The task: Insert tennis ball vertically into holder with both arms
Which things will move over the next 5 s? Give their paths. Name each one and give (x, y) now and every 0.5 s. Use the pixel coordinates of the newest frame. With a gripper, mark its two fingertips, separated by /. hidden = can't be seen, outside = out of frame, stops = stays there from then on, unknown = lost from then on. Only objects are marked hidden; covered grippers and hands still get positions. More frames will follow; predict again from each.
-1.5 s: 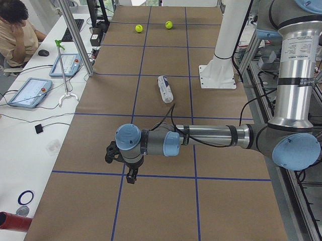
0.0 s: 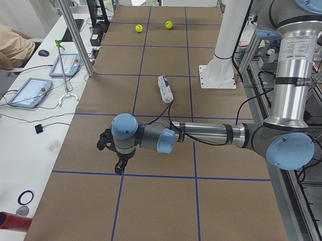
robot's left gripper: (122, 170)/(131, 153) (109, 145)/(121, 132) (102, 106)/(117, 99) (116, 79)/(129, 77) (139, 74)/(151, 73) (153, 77)/(165, 76) (156, 79)/(167, 78) (157, 82)/(168, 81) stops

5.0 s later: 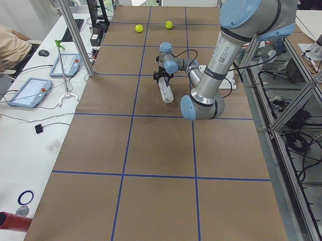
clear tennis ball can: (166, 89) (164, 80) (161, 72) (157, 64) (151, 57) (145, 49) (143, 48) (145, 54) (148, 60) (150, 63) (150, 64)
robot's left gripper: (158, 83)/(168, 82) (158, 82)/(166, 82) (156, 69)/(165, 69) (150, 46)/(159, 46) (143, 33)/(152, 32) (135, 30)/(144, 27) (133, 40)/(142, 36) (138, 50)/(146, 46) (141, 53)/(149, 49) (141, 55)/(151, 50) (142, 56)/(152, 52)

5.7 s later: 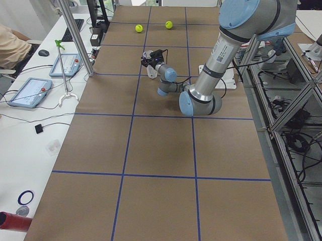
yellow tennis ball: (169, 25) (169, 25) (169, 25) (169, 25) (169, 25) (169, 25) (169, 25) (168, 25) (166, 26) (160, 26) (152, 27)
robot's right gripper: (158, 5)/(157, 1) (158, 7)/(157, 3) (158, 8)/(158, 4) (158, 14)/(158, 10) (163, 19)/(164, 15) (168, 24)/(168, 20) (170, 27)/(170, 22) (170, 29)/(170, 24) (169, 30)/(168, 26) (159, 29)/(159, 26) (149, 26)/(150, 23)

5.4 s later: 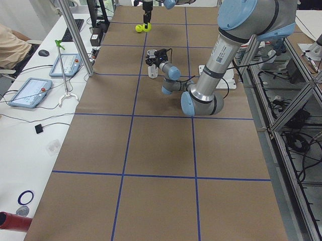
yellow tennis ball: (146, 27) (147, 35) (148, 43) (150, 45) (151, 53) (151, 73) stops
robot's right gripper: (147, 29)/(149, 27) (144, 38)/(148, 36) (145, 46)/(149, 43) (148, 48)/(152, 44) (149, 48)/(154, 43) (149, 48)/(154, 42) (149, 45)/(154, 40) (145, 37)/(146, 31) (139, 28)/(139, 22) (133, 28)/(131, 22) (136, 29)/(133, 23)

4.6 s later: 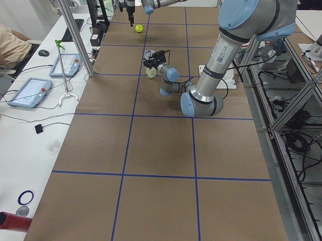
yellow tennis ball: (139, 29) (139, 29) (139, 29) (138, 28) (135, 26) (134, 29) (137, 32) (143, 36) (146, 40) (150, 43) (150, 54)
robot's right gripper: (133, 28)/(131, 22) (136, 29)/(134, 24) (141, 33)/(138, 27) (142, 34)/(140, 28) (138, 31)/(137, 27) (135, 32)/(135, 28) (136, 38)/(137, 36) (143, 41)/(146, 38) (149, 45)/(152, 41) (151, 48)/(153, 44) (150, 50)/(153, 44)

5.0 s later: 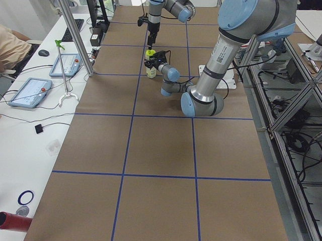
yellow tennis ball: (150, 54) (150, 60) (150, 67) stops
robot's left gripper: (145, 60)/(155, 56) (145, 60)/(155, 56) (145, 59)/(155, 55) (144, 58)/(154, 54) (145, 58)/(156, 55) (144, 59)/(156, 55) (134, 67)/(145, 63) (117, 85)/(130, 81) (99, 100)/(112, 93) (90, 117)/(104, 106) (101, 146)/(111, 132)
robot's right gripper: (150, 50)/(153, 44) (149, 49)/(152, 43) (143, 43)/(146, 37) (138, 30)/(138, 24) (135, 23)/(134, 18) (133, 18)/(132, 13) (140, 10)/(139, 6) (148, 9)/(148, 4) (154, 8)/(154, 4) (159, 8)/(158, 3) (159, 8)/(159, 4)

